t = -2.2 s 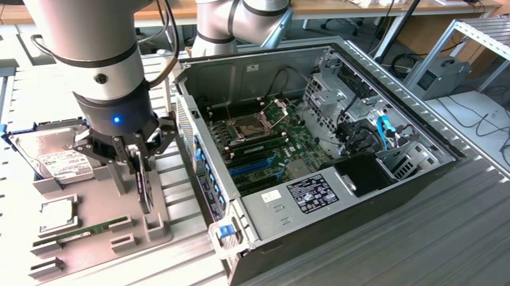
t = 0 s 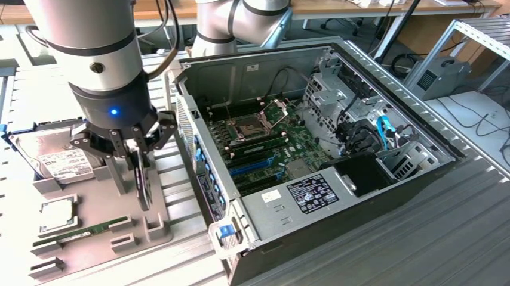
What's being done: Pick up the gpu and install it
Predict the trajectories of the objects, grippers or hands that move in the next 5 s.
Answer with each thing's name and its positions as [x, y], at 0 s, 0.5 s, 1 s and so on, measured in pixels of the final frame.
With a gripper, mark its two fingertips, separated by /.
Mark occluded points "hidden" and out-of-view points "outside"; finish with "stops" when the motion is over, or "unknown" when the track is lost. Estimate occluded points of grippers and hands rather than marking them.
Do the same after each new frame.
graphics card: [143, 180] [142, 178] [142, 177] [142, 176] [141, 175] [141, 174] [140, 173] [140, 172] stops
gripper: [147, 163]/[135, 166] [146, 162]/[135, 165] [146, 161]/[135, 164] [146, 160]/[134, 163] [145, 159]/[134, 162] [145, 158]/[134, 161] [145, 157]/[133, 160] [145, 156]/[133, 159] [144, 155]/[132, 157] stops

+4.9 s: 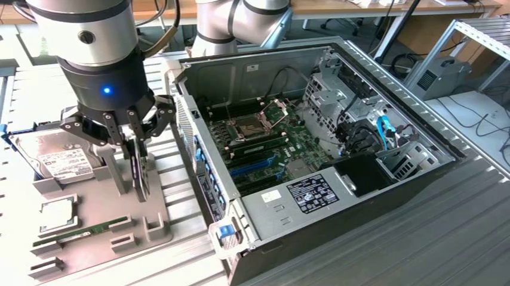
graphics card: [139, 168] [138, 167] [138, 165] [138, 164] [137, 162] [137, 160] [136, 158] [136, 156] [135, 154] stops
gripper: [144, 152]/[132, 155] [143, 151]/[131, 153] [143, 150]/[131, 152] [143, 149]/[130, 151] [142, 145]/[129, 148] [141, 144]/[129, 146] [141, 142]/[128, 144] [140, 141]/[128, 143] [140, 139]/[127, 141] stops

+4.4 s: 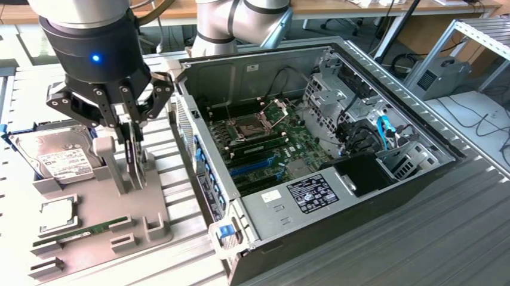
graphics card: [135, 153] [134, 151] [134, 150] [133, 149] [133, 147] [133, 145] [132, 144] [132, 141] [131, 139] [130, 138] [129, 134]
gripper: [139, 137]/[126, 140] [139, 136]/[126, 138] [139, 135]/[126, 137] [138, 133]/[125, 135] [138, 132]/[125, 134] [137, 130]/[124, 132] [137, 129]/[124, 131] [136, 127]/[123, 129] [136, 125]/[122, 127] [135, 122]/[121, 125] [134, 119]/[120, 122]

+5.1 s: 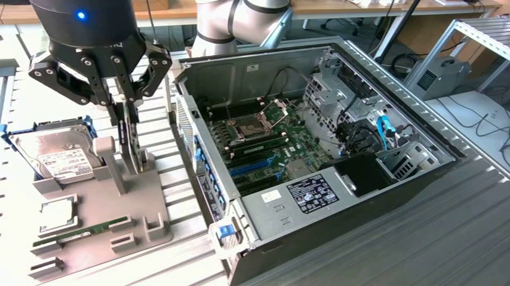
graphics card: [129, 133] [128, 131] [127, 130] [127, 128] [126, 126] [125, 123] [124, 121] [123, 119] [123, 118] [126, 118] [129, 117]
gripper: [134, 119]/[120, 121] [134, 117]/[119, 119] [133, 114]/[119, 116] [132, 112]/[118, 114] [132, 110]/[117, 112] [131, 108]/[116, 110] [131, 106]/[116, 108] [130, 104]/[115, 106] [130, 104]/[115, 106] [130, 103]/[115, 106] [136, 103]/[121, 105]

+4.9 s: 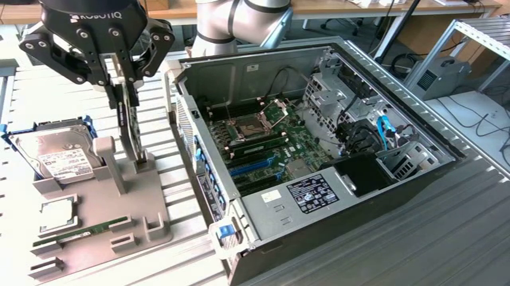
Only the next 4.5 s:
graphics card: [128, 117] [132, 116] [136, 115] [140, 114] [143, 114] [146, 113] [148, 112] [151, 111] [155, 111] [159, 110]
gripper: [134, 103]/[119, 105] [139, 102]/[124, 104] [143, 101]/[128, 103] [146, 101]/[131, 103] [149, 100]/[134, 102] [151, 100]/[137, 102] [154, 99]/[139, 101] [157, 99]/[143, 101] [160, 98]/[146, 100] [163, 98]/[149, 100]

